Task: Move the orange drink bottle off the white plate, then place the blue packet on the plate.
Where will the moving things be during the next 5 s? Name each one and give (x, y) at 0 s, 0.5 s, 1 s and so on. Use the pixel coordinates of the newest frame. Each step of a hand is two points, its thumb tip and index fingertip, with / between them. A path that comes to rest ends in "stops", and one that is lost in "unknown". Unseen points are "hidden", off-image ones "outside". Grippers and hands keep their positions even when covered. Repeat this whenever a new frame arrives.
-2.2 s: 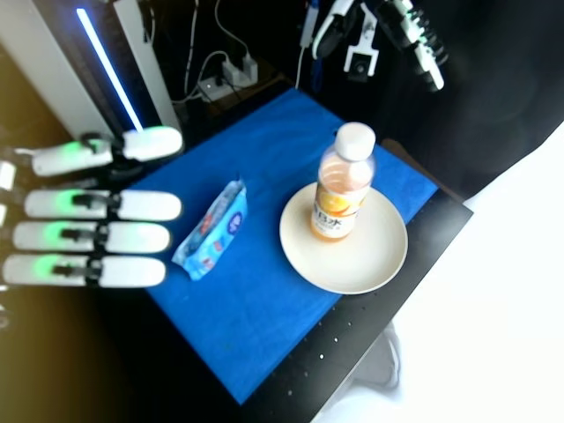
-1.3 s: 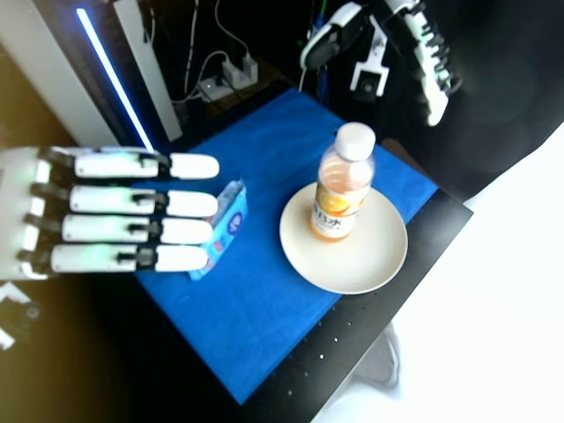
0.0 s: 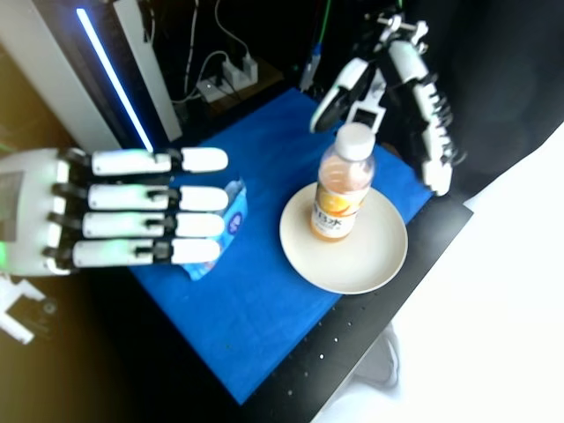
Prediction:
orange drink bottle: (343, 183) (343, 183) (343, 183) (336, 179) (332, 176) (335, 158) (335, 125) (315, 91) (291, 85) (279, 95) (280, 108)
left robot hand: (171, 167)/(226, 159) (172, 161)/(230, 154) (173, 160)/(232, 154) (173, 156)/(233, 158) (173, 152)/(234, 162) (176, 153)/(236, 163) (179, 154)/(239, 161) (181, 155)/(242, 158) stops
right robot hand: (314, 130)/(440, 192) (296, 144)/(418, 214) (290, 154)/(406, 228) (291, 161)/(365, 218) (294, 164)/(337, 208) (295, 146)/(341, 189) (291, 113)/(339, 149) (272, 79)/(312, 106) (252, 72)/(281, 101) (244, 80)/(270, 111) (246, 93)/(273, 124)

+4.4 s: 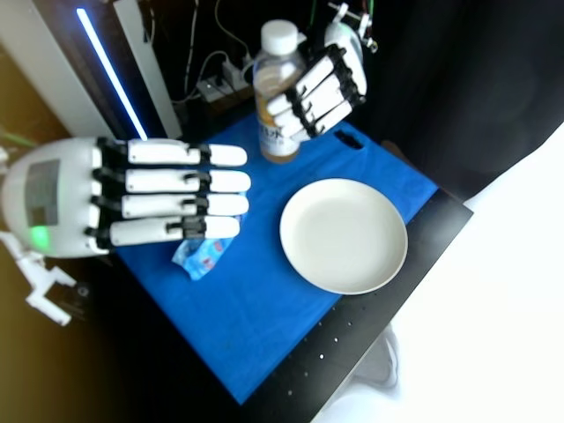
orange drink bottle: (279, 93) (280, 105) (280, 118) (280, 126) (280, 116) stops
left robot hand: (183, 153)/(245, 156) (184, 152)/(245, 155) (184, 151)/(246, 155) (184, 151)/(246, 152) (183, 151)/(245, 140) (181, 150)/(241, 128) (175, 130)/(250, 115) (187, 156)/(276, 143) (203, 199)/(298, 181) (198, 205)/(281, 190) (192, 210)/(246, 202)
right robot hand: (244, 78)/(270, 108) (246, 90)/(272, 122) (248, 103)/(275, 135) (246, 106)/(278, 142) (231, 76)/(286, 125) (227, 51)/(294, 109) (243, 36)/(318, 95) (260, 30)/(337, 79) (274, 20)/(354, 63) (279, 24)/(372, 50) (286, 28)/(385, 33)

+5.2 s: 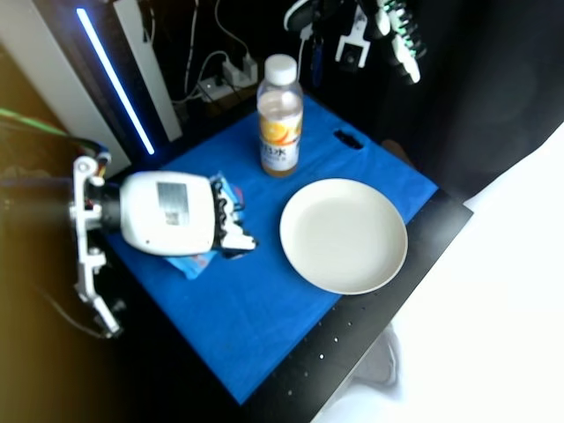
blue packet: (204, 226) (199, 244) (211, 236) (234, 225) (268, 215) (308, 220) (349, 226) (362, 228) stops
left robot hand: (187, 210)/(234, 208) (181, 228)/(230, 227) (191, 217)/(243, 211) (212, 202)/(269, 194) (246, 185)/(308, 178) (285, 189)/(356, 172) (323, 193)/(403, 165) (333, 190)/(419, 162) (324, 186)/(415, 160) (299, 173)/(389, 145) (278, 148)/(363, 110)
right robot hand: (286, 27)/(384, 34) (281, 16)/(382, 34) (279, 15)/(380, 34) (278, 19)/(377, 36) (279, 25)/(374, 39) (277, 23)/(371, 40) (276, 20)/(368, 40) (274, 19)/(368, 38) (274, 16)/(370, 34) (281, 9)/(381, 25) (292, 2)/(397, 12)

